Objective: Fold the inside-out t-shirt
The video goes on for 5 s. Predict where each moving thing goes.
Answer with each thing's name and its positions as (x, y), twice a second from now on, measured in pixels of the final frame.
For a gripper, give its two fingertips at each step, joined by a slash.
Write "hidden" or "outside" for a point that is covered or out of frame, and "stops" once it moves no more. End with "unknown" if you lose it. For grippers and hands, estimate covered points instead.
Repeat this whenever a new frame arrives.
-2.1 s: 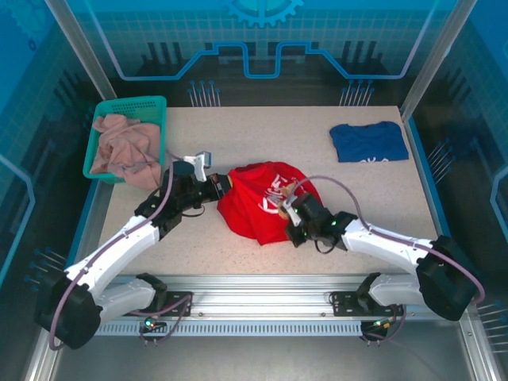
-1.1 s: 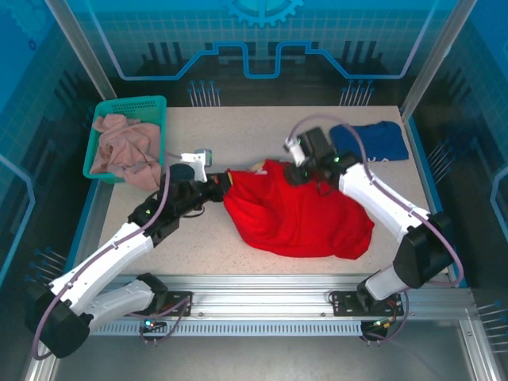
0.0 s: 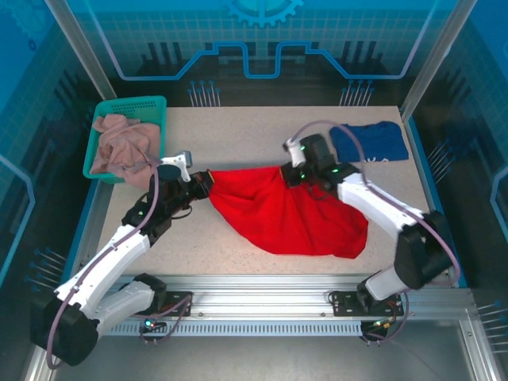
red t-shirt: (294, 212) (278, 190) (268, 202) stops
robot's left gripper: (211, 176)/(211, 176) (204, 167)/(204, 167) (213, 207)/(224, 206) (246, 206)/(259, 214) (262, 203)/(268, 208) (259, 187)/(259, 187) (258, 194)/(258, 194) (250, 190)/(250, 190) (227, 182)/(239, 183) (249, 214)/(257, 218) (254, 210)/(261, 213)
robot's right gripper: (283, 171)/(283, 171) (290, 171)/(290, 171) (292, 208)/(292, 208) (283, 197)/(284, 197) (284, 197)/(284, 197) (293, 195)/(296, 194) (277, 216)/(288, 205) (267, 206)/(267, 206) (265, 209)/(266, 209) (267, 205)/(267, 205) (268, 203)/(268, 203)

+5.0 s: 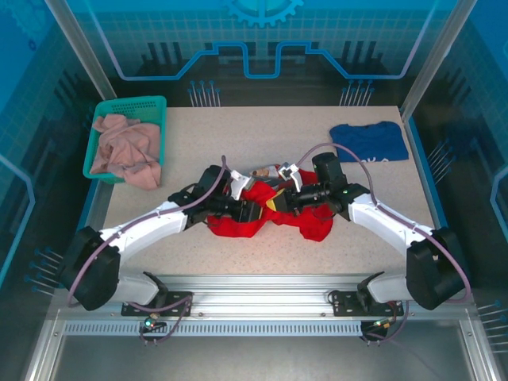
robot's left gripper: (254, 210)/(262, 213) (259, 208)/(259, 209) (260, 191)/(261, 191) (262, 193)/(262, 193) (233, 198)/(246, 198) (248, 200)/(248, 200) (249, 199)/(249, 199) (249, 202)/(249, 202) stops
robot's right gripper: (268, 203)/(268, 203) (271, 199)/(271, 199) (275, 200)/(287, 188) (260, 198)/(260, 197) (269, 202)/(269, 202) (277, 198)/(277, 198) (282, 212)/(290, 202) (279, 200)/(288, 194) (274, 197)/(279, 193) (275, 198)/(278, 196) (270, 198)/(273, 196)

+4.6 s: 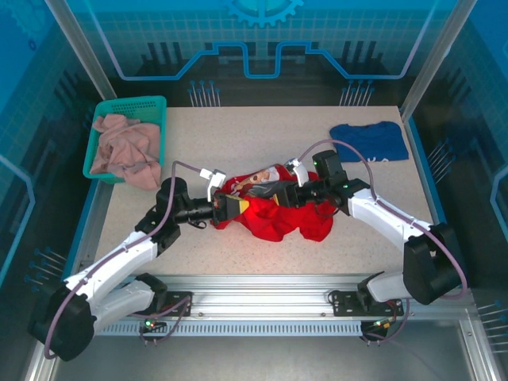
robot's left gripper: (248, 204)/(248, 204) (247, 204)/(248, 204) (232, 203)/(235, 203) (225, 210)/(245, 217) (228, 198)/(253, 210) (221, 202)/(233, 206) (221, 195)/(234, 201) (232, 200)/(238, 203) (233, 203)/(239, 206) (234, 191)/(235, 191) (221, 196)/(222, 196)
robot's right gripper: (274, 198)/(279, 195) (270, 198)/(272, 197) (271, 189)/(271, 189) (257, 189)/(257, 189) (258, 188)/(258, 188) (263, 186)/(263, 186) (261, 188)/(262, 188) (261, 187)/(261, 187) (261, 186)/(262, 186) (268, 177)/(269, 177) (266, 164)/(266, 164)

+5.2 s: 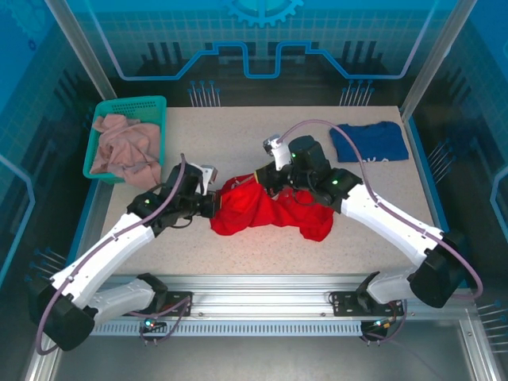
red t-shirt: (273, 202) (273, 203) (274, 203) (274, 203) (273, 203) (272, 203) (274, 203) (275, 203) (273, 204) (270, 210) (268, 214)
robot's left gripper: (218, 201)/(218, 201) (221, 208)/(233, 209) (231, 207)/(247, 213) (230, 203)/(246, 208) (225, 203)/(233, 205) (223, 204)/(223, 205) (229, 207)/(229, 207) (222, 215)/(225, 215) (225, 220)/(225, 220) (225, 253)/(236, 255) (202, 206)/(222, 201)
robot's right gripper: (256, 173)/(256, 173) (249, 176)/(250, 176) (248, 177)/(248, 177) (248, 178)/(248, 177) (251, 176)/(252, 176) (259, 175)/(259, 175) (273, 170)/(273, 170) (271, 177)/(271, 177) (277, 186)/(277, 186) (289, 238)/(296, 236) (279, 186)/(296, 182)

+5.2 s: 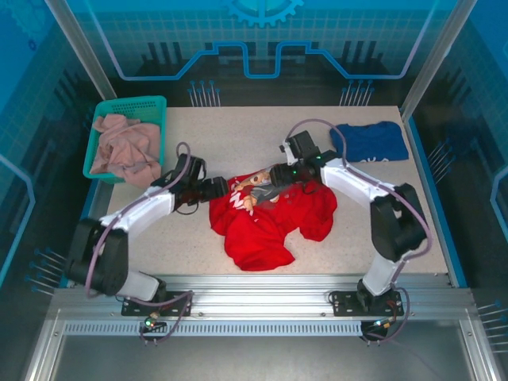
red t-shirt: (268, 214) (267, 210) (260, 171) (261, 174) (265, 192) (265, 193) (265, 196) (264, 198) stops
robot's left gripper: (203, 195)/(223, 189) (220, 190)/(229, 187) (221, 142)/(221, 142) (234, 214)/(242, 215) (222, 215)/(237, 215) (233, 212)/(233, 212) (205, 192)/(205, 192) (217, 202)/(217, 201) (214, 201)/(215, 201) (216, 207)/(226, 207) (229, 213)/(243, 219)
robot's right gripper: (275, 178)/(294, 174) (265, 177)/(272, 175) (272, 123)/(272, 123) (300, 208)/(312, 203) (272, 200)/(286, 194) (287, 193)/(288, 193) (309, 178)/(311, 178) (256, 206)/(270, 194) (248, 202)/(248, 202) (262, 203)/(262, 203) (262, 202)/(263, 202)

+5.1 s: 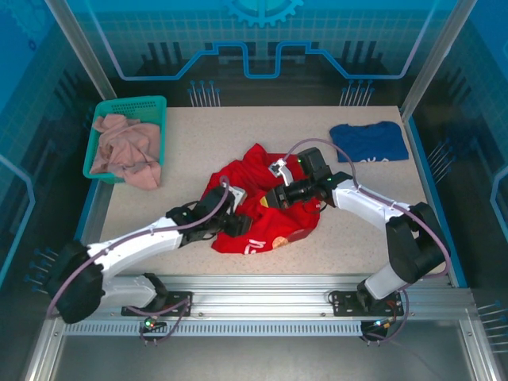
robot's left gripper: (233, 215)/(247, 222) (247, 213)/(248, 213) (236, 200)/(236, 200) (240, 203)/(241, 203) (241, 203)/(241, 203) (217, 204)/(218, 204) (218, 211)/(234, 214) (231, 207)/(244, 210) (245, 200)/(245, 200) stops
robot's right gripper: (262, 202)/(263, 202) (264, 200)/(265, 200) (273, 195)/(274, 195) (265, 202)/(273, 197) (260, 210)/(273, 201) (261, 192)/(261, 192) (256, 197)/(256, 197) (256, 196)/(256, 196) (262, 193)/(264, 193) (268, 201)/(276, 194) (254, 208)/(265, 200)

